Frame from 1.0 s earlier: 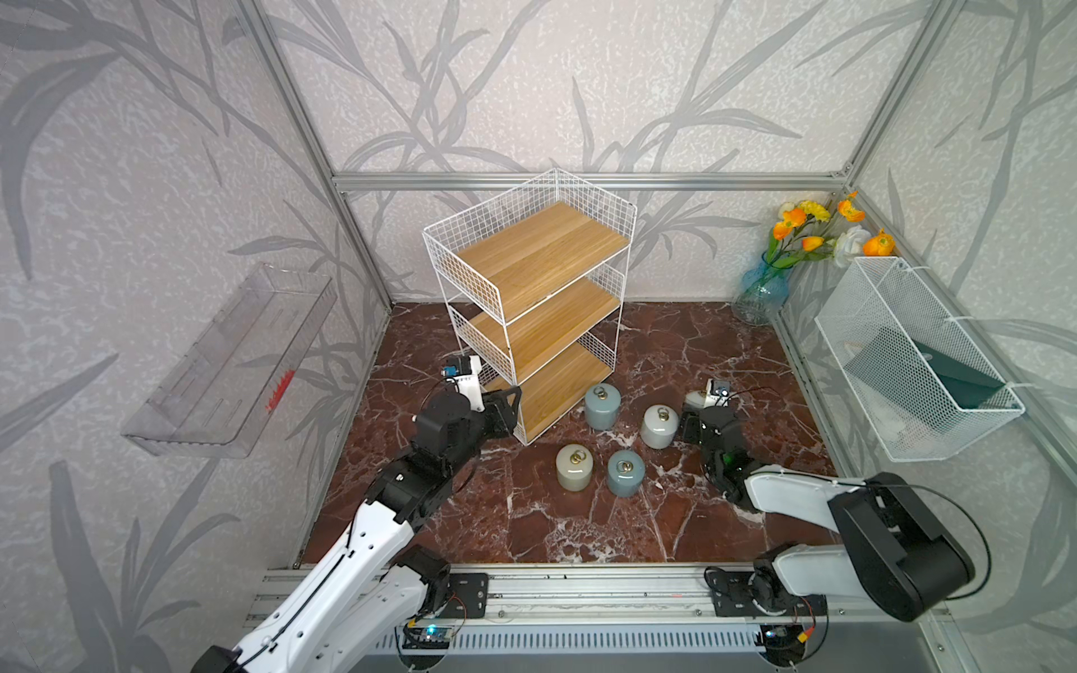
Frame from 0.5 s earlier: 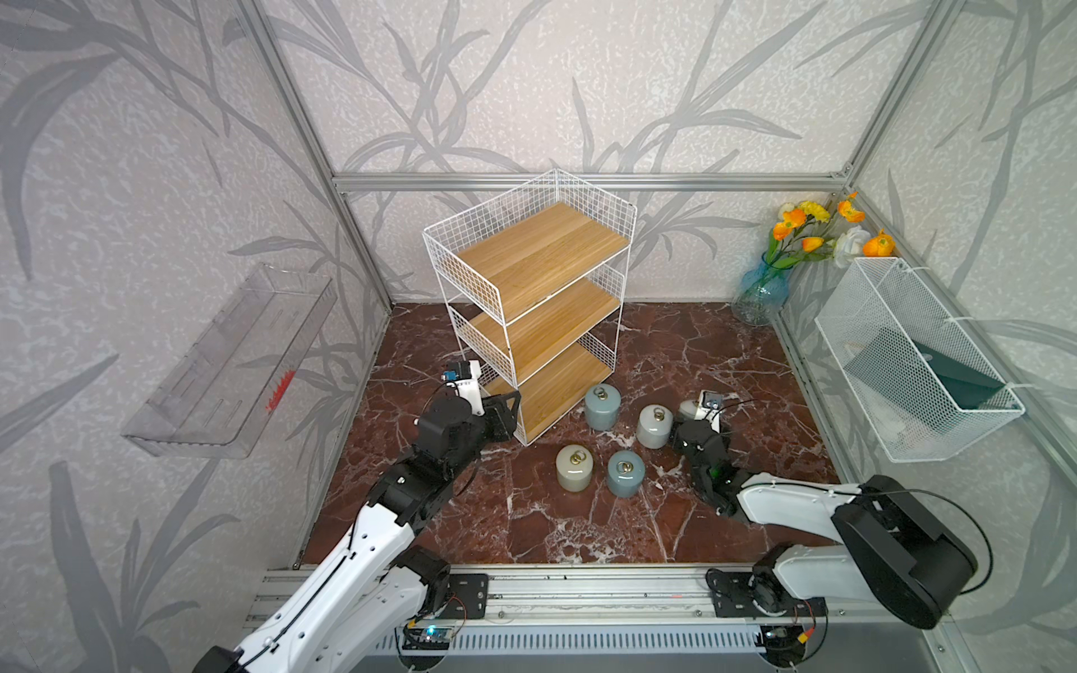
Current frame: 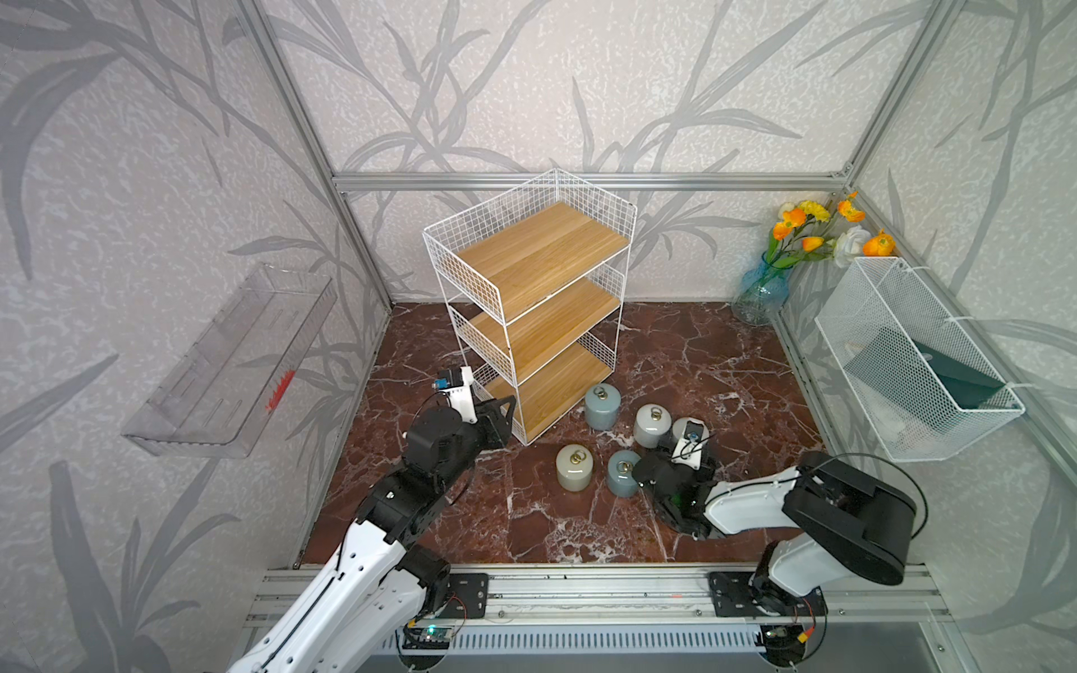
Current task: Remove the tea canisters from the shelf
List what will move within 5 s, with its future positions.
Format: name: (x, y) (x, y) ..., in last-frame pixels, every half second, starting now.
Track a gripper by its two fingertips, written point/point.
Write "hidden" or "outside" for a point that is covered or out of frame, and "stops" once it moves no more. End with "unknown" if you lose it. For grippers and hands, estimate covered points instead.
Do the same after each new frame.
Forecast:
blue tea canister: (624, 473) (606, 474) stops
robot's left gripper: (497, 401)/(514, 399) (497, 407)/(513, 404) (494, 409)/(511, 407) (500, 405)/(518, 403) (500, 401)/(519, 400) (500, 398)/(519, 397) (496, 398)/(516, 396) (494, 398)/(514, 396) (490, 398)/(510, 395) (470, 374)/(511, 376) (432, 378)/(480, 382)
robot's right gripper: (673, 434)/(706, 444) (656, 445)/(697, 446) (679, 424)/(733, 429) (714, 422)/(774, 418) (695, 373)/(770, 366) (703, 326)/(771, 340) (667, 327)/(718, 357) (680, 348)/(719, 380) (615, 294)/(655, 338) (704, 282)/(771, 312) (770, 373)/(834, 402)

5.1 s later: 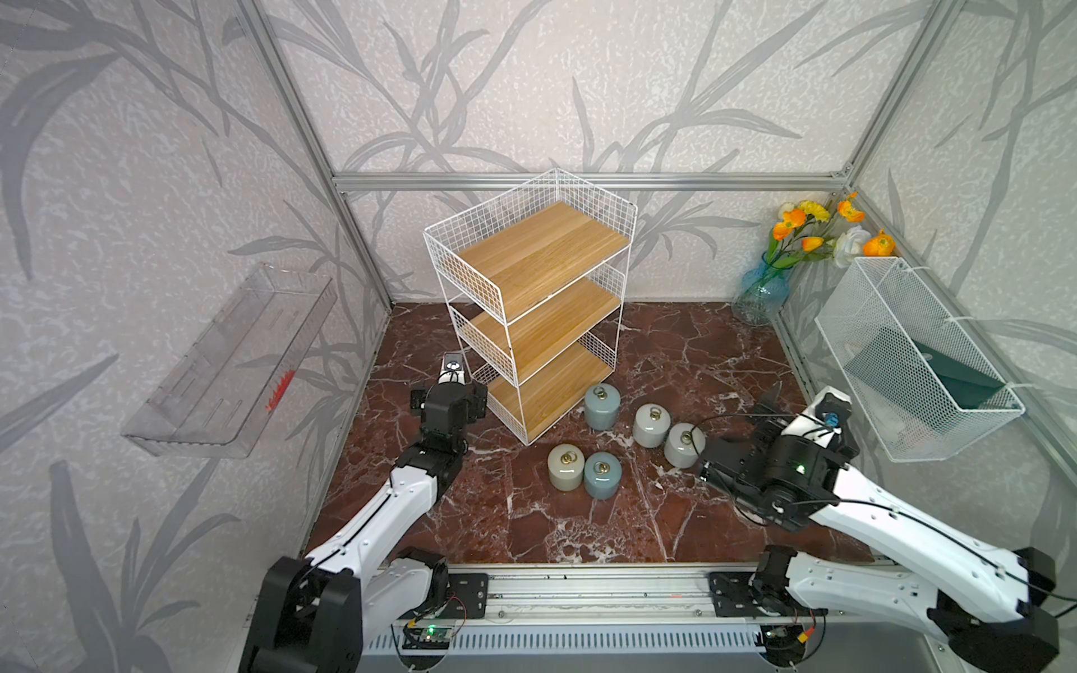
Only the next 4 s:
robot's right gripper: (777, 384)/(838, 416) (747, 395)/(800, 421) (764, 393)/(818, 426) (737, 398)/(794, 423) (704, 407)/(760, 425) (610, 425)/(653, 406) (690, 372)/(736, 360) (712, 403)/(756, 405) (695, 389)/(736, 387)

